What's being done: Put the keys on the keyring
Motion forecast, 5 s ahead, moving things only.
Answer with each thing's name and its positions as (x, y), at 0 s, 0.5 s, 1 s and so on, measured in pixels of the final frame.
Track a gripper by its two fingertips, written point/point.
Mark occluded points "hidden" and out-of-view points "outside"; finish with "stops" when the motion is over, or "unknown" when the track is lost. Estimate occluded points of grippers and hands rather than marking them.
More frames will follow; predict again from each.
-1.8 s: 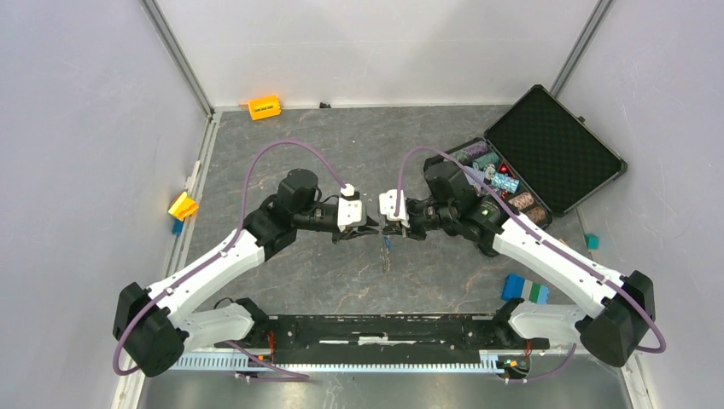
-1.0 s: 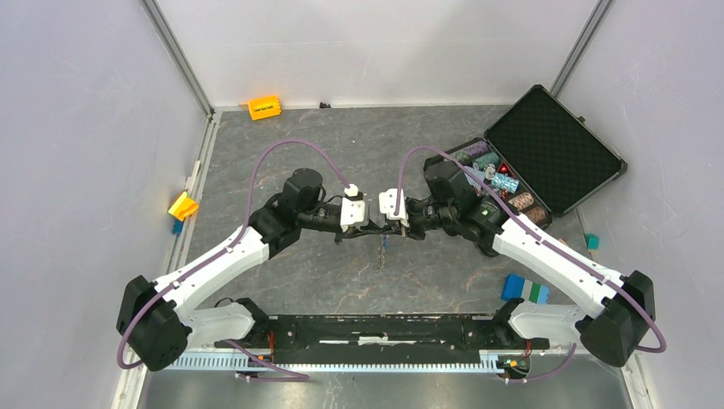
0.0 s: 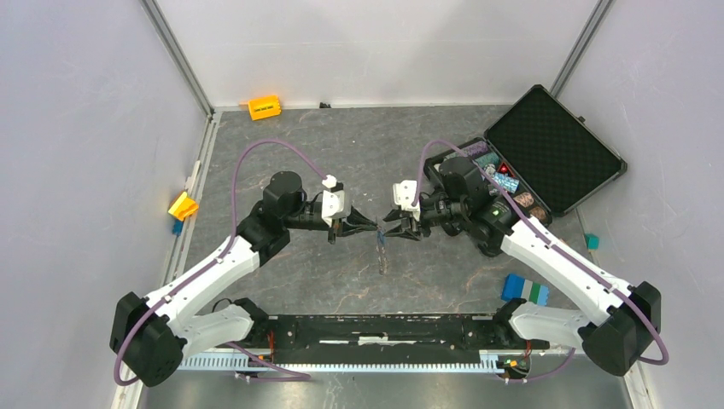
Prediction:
metal keyring with chain: (380, 246) (373, 245) (373, 248) (371, 260) (374, 254) (371, 255) (380, 249) stops
robot's right gripper: (384, 233)/(383, 221) (382, 230)/(382, 230) (379, 236)/(379, 236) (380, 244)/(378, 234) (383, 241)/(381, 231) (380, 234)/(380, 234) (385, 228)/(385, 228) (383, 228)/(383, 228) (382, 228)/(382, 228) (382, 228)/(382, 227) (389, 231)/(389, 214)

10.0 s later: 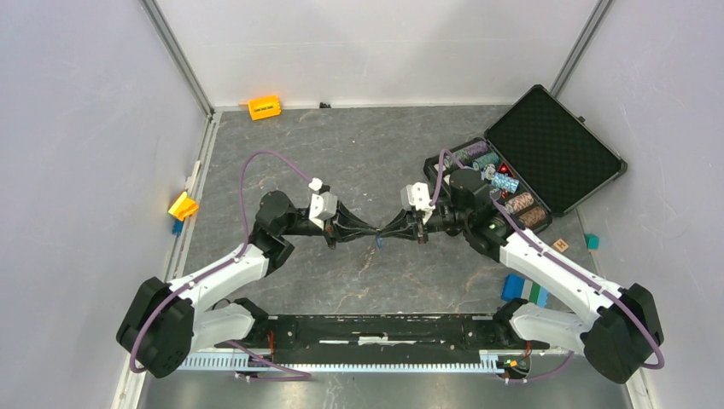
robot's left gripper: (378, 230)/(378, 230) (376, 213)/(376, 237) (374, 218)/(373, 244) (380, 223)/(379, 233) (379, 229)/(379, 232) (380, 231)/(380, 231) (379, 235)/(379, 235) (378, 239)/(378, 239) (378, 241)/(378, 241) (378, 244)/(378, 244) (377, 247)/(377, 247)

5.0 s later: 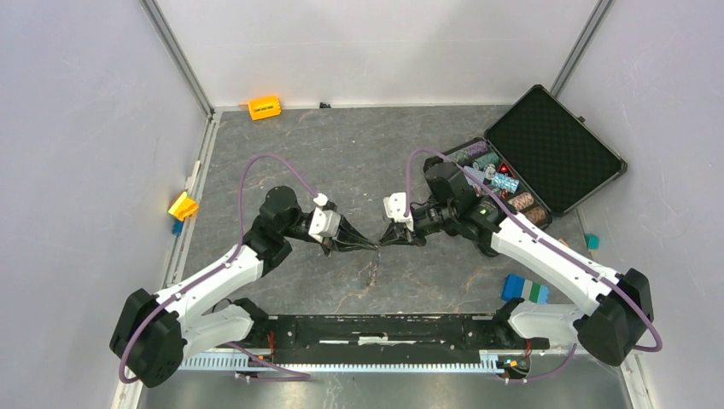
robot's right gripper: (380, 242)/(380, 241) (389, 255)/(385, 241) (385, 257)/(382, 248) (380, 251)/(379, 249) (379, 248)/(379, 248) (376, 252)/(376, 252) (377, 254)/(376, 249) (384, 254)/(381, 245) (381, 248)/(379, 241) (380, 242)/(380, 242) (383, 236)/(383, 236)

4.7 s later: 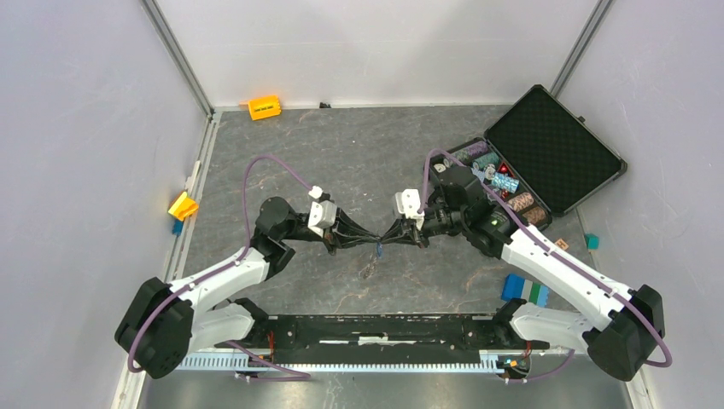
metal keyring with chain: (371, 256) (375, 254) (383, 249) (385, 249) (385, 252) (384, 254) (383, 256) (379, 260) stops
robot's right gripper: (380, 239)/(380, 239) (385, 237)/(385, 237) (385, 230)/(385, 230) (385, 231)/(385, 231) (384, 231)/(384, 231) (391, 240)/(390, 225) (388, 247)/(386, 241) (386, 245)/(386, 245) (383, 248)/(383, 248) (385, 254)/(383, 242) (388, 249)/(385, 236)

